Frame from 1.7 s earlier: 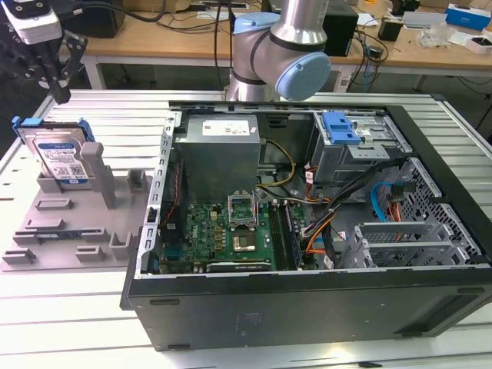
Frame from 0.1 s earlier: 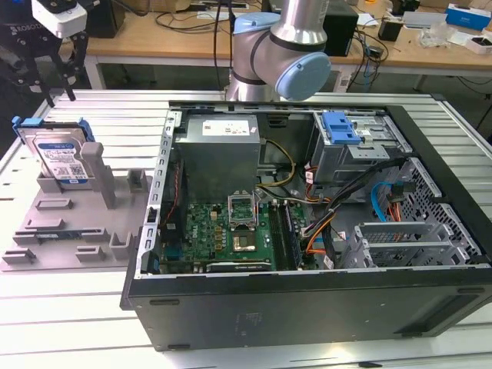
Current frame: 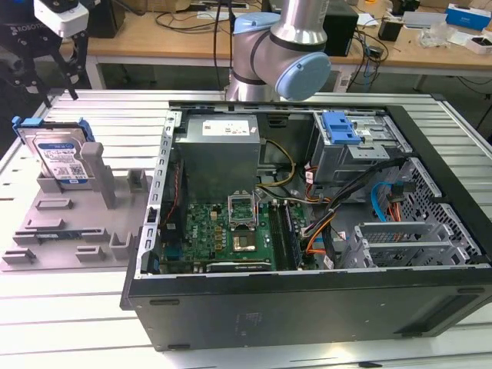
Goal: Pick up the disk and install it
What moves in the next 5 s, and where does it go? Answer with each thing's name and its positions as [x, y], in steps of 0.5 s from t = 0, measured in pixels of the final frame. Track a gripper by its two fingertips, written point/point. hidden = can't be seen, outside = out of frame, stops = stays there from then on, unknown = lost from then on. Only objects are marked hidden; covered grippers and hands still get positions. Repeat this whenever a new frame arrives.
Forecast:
gripper: [69, 99]/[49, 104] [73, 96]/[44, 106] [72, 96]/[44, 107] [70, 97]/[44, 109] [69, 98]/[45, 111] [68, 98]/[46, 112] [66, 98]/[47, 113] stops

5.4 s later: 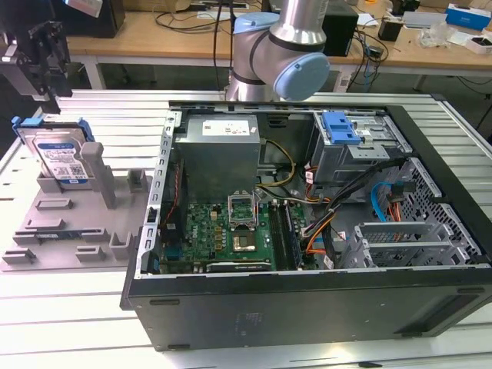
gripper: [63, 97]/[52, 113] [60, 98]/[49, 113] [57, 99]/[46, 114] [51, 100]/[41, 115] [44, 102]/[34, 117] [36, 104]/[26, 120] [36, 105]/[26, 120] [36, 105]/[26, 121] [36, 106]/[27, 122] [37, 108]/[27, 124] [38, 110]/[28, 126]

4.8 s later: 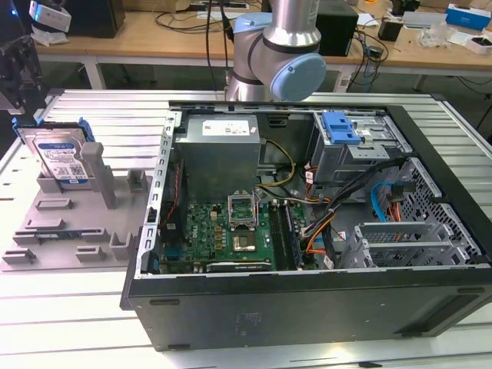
gripper: [38, 110]/[28, 126] [38, 111]/[29, 127] [39, 113]/[29, 129] [40, 115]/[30, 131] [41, 117]/[31, 133] [41, 119]/[32, 134] [41, 120]/[32, 136] [41, 122]/[32, 138] [42, 124]/[33, 140] stops

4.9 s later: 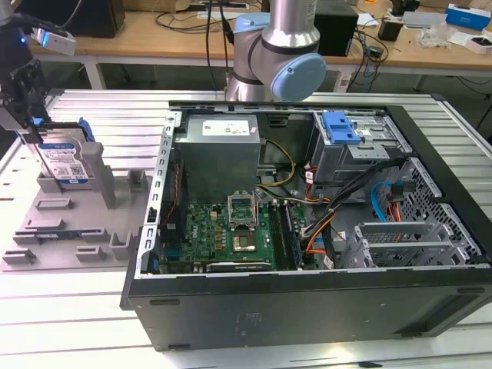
gripper: [44, 127]/[35, 143] [44, 128]/[36, 144] [45, 129]/[36, 146] [45, 131]/[37, 147] [45, 134]/[39, 146] [45, 136]/[40, 147] stops

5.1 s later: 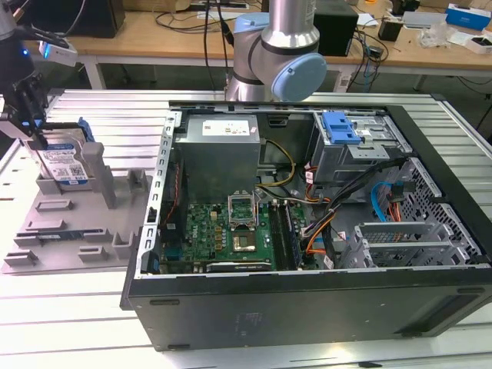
hard disk in blue caddy: [58, 155] [58, 155] [58, 155] [58, 153] [57, 149] [55, 145] [52, 137] [48, 127] [42, 113] [38, 103] [33, 92]
gripper: [44, 139]/[39, 149] [44, 139]/[39, 149] [44, 139]/[39, 149] [43, 138]/[38, 148] [42, 134]/[36, 144] [39, 129]/[33, 139] [34, 120]/[28, 130] [29, 110]/[23, 120] [21, 95]/[14, 104] [15, 83]/[7, 93] [7, 69]/outside

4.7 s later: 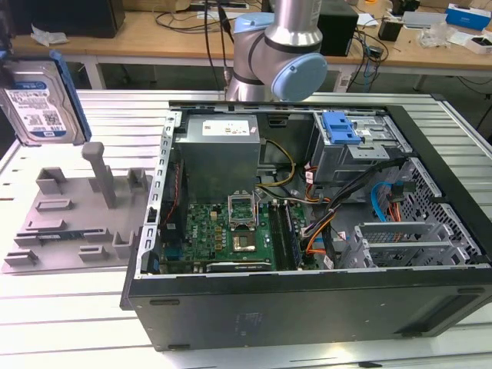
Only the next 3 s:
hard disk in blue caddy: [37, 99] [31, 87] [27, 77] [24, 71] [21, 64] [18, 57] [15, 51]
gripper: [12, 78]/[4, 88] [5, 65]/outside outside outside outside stops

